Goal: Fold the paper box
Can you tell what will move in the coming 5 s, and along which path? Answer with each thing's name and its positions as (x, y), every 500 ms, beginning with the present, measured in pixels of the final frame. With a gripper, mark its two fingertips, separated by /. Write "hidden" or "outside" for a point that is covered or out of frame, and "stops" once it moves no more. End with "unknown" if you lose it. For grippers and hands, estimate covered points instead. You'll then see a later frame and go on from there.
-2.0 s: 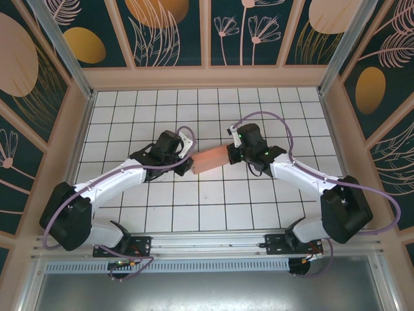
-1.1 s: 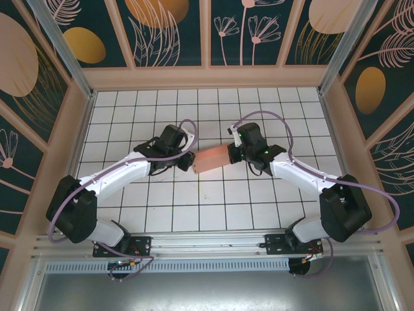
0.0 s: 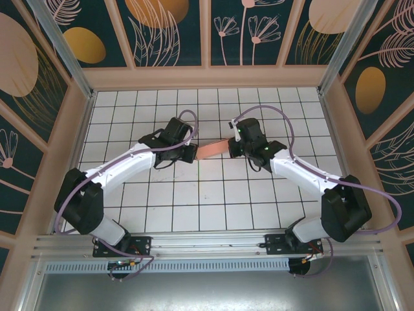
robot's left gripper: (194, 153)/(194, 153) (194, 151)/(194, 151) (195, 149)/(195, 149) (195, 148)/(195, 148) (195, 147)/(195, 147) (197, 145)/(197, 145) (196, 145)/(199, 145) (192, 149)/(204, 150) (197, 143)/(206, 141) (198, 147)/(203, 146) (201, 146)/(204, 145)
robot's right gripper: (233, 142)/(233, 142) (233, 143)/(233, 143) (234, 142)/(234, 142) (233, 142)/(233, 142) (232, 142)/(233, 142) (225, 138)/(237, 134) (228, 132)/(241, 132) (228, 133)/(240, 134) (228, 133)/(240, 135) (227, 134)/(239, 135) (234, 131)/(241, 132)

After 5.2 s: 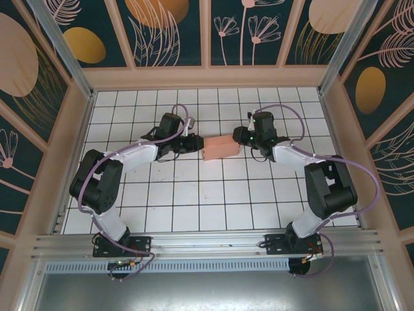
salmon pink paper box: (221, 148) (221, 148) (222, 148) (223, 147) (225, 147) (226, 147) (227, 147) (227, 147) (228, 147) hidden (212, 144)
robot's left gripper: (201, 146)/(204, 145) (202, 146)/(205, 145) (202, 146)/(205, 145) (204, 144)/(207, 143) (205, 142)/(208, 142) (200, 142)/(210, 141) (187, 125)/(205, 125) (177, 132)/(196, 131) (175, 132)/(193, 131) (166, 135)/(184, 131) (153, 137)/(170, 131)
robot's right gripper: (235, 134)/(240, 135) (225, 135)/(239, 138) (231, 137)/(239, 138) (231, 137)/(245, 139) (234, 141)/(245, 143) (239, 142)/(251, 145) (231, 143)/(245, 133) (225, 146)/(231, 130) (227, 148)/(229, 139) (223, 140)/(225, 130) (212, 151)/(214, 134)

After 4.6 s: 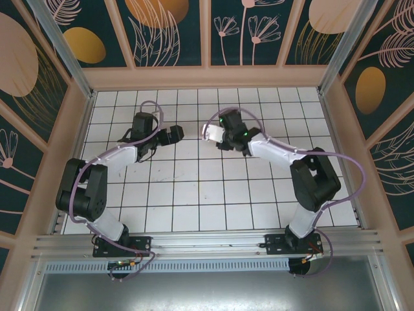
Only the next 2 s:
robot's left gripper: (163, 136)/(181, 132) (148, 136)/(166, 130) (112, 143)/(136, 140) (109, 146)/(132, 141) (107, 143)/(130, 138)
robot's right gripper: (220, 139)/(222, 130) (212, 151)/(217, 131) (256, 138)/(279, 129) (276, 143)/(297, 144) (275, 143)/(296, 143)

